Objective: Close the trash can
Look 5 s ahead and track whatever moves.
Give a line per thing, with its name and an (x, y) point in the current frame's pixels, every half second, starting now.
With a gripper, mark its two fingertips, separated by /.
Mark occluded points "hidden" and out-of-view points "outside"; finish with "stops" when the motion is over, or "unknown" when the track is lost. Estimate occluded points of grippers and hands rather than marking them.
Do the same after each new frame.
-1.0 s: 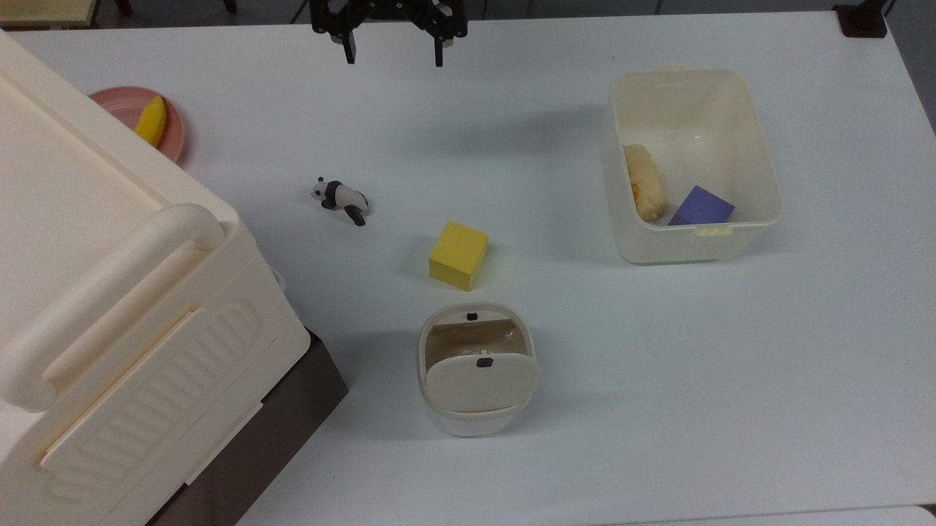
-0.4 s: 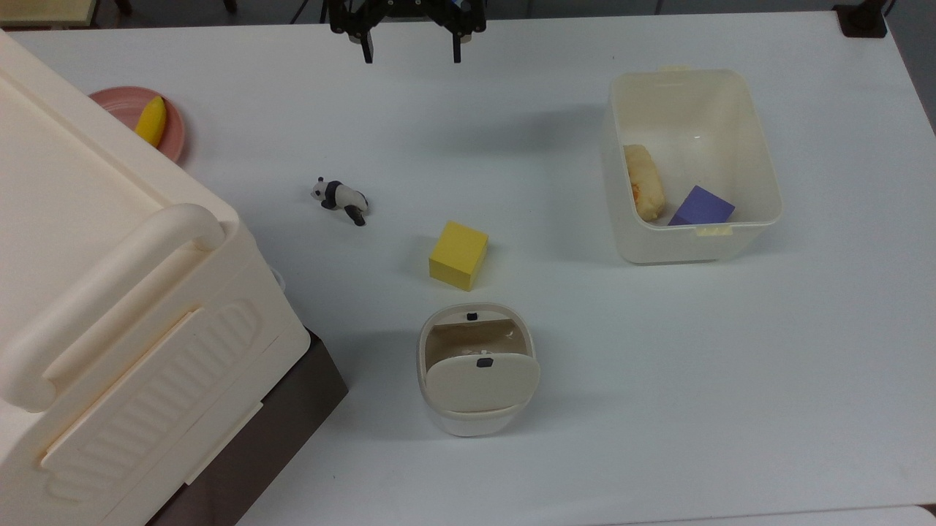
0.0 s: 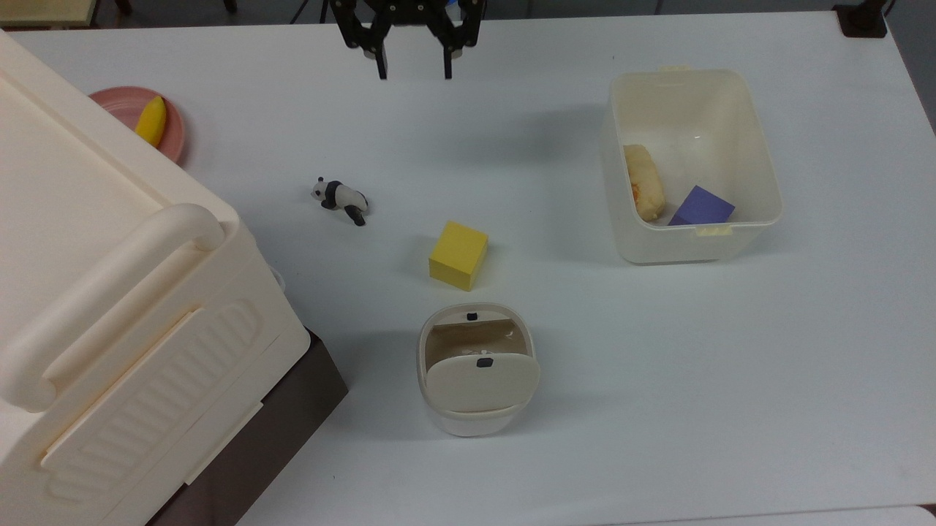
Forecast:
white trash can lid: (481, 383) (481, 383) (481, 383) (481, 383) (481, 383) (481, 383) (481, 382) (481, 374) (478, 361) stops
gripper: (388, 78)/(447, 77) (423, 105)/(424, 105) (433, 199)/(434, 199) (476, 275)/(477, 274) (477, 322)/(478, 321) (472, 358)/(473, 358) (471, 377)/(472, 377) (469, 379)/(470, 379) (478, 345)/(479, 345) (470, 339)/(471, 339) (469, 337)/(469, 337)

